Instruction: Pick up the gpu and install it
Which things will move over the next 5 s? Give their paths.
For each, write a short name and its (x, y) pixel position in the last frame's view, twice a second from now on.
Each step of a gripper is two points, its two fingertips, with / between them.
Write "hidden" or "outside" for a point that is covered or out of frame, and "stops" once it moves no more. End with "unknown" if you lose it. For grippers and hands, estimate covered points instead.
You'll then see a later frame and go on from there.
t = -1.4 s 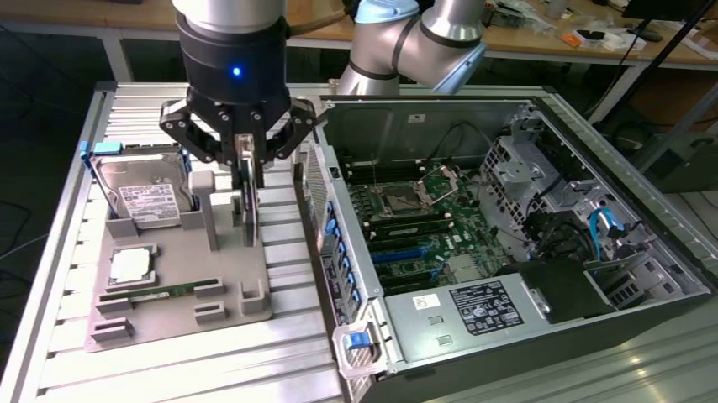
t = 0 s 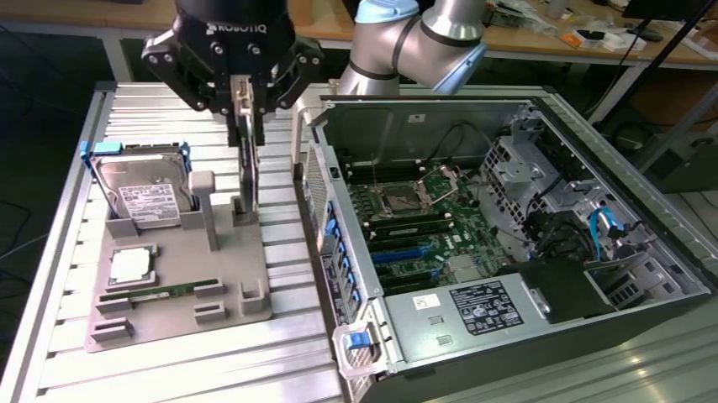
graphics card with metal bracket: (247, 156) (246, 141) (246, 125) (246, 107) (248, 107) (249, 107) (258, 108) (272, 109) (287, 110) (309, 112) (326, 114)
gripper: (258, 141)/(239, 142) (258, 127)/(238, 128) (258, 112)/(237, 113) (257, 93)/(236, 93) (257, 91)/(236, 92) (259, 92)/(237, 92) (269, 93)/(248, 93) (283, 94)/(263, 95) (297, 96)/(277, 97) (315, 98)/(296, 99) (335, 100)/(317, 100)

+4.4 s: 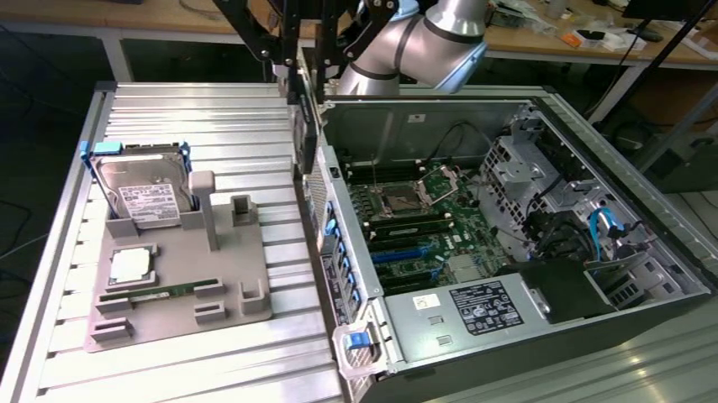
graphics card with metal bracket: (305, 112) (323, 113) (341, 115) (360, 117) (376, 117) (393, 118) (410, 119) (424, 120) (438, 121) (449, 122) (457, 123)
gripper: (311, 98)/(292, 98) (331, 99)/(312, 100) (352, 101)/(334, 101) (370, 102)/(353, 102) (388, 103)/(370, 103) (404, 104)/(388, 104) (419, 105)/(403, 105) (434, 105)/(419, 106) (448, 106)/(433, 107) (462, 107)/(447, 108) (473, 108)/(459, 109)

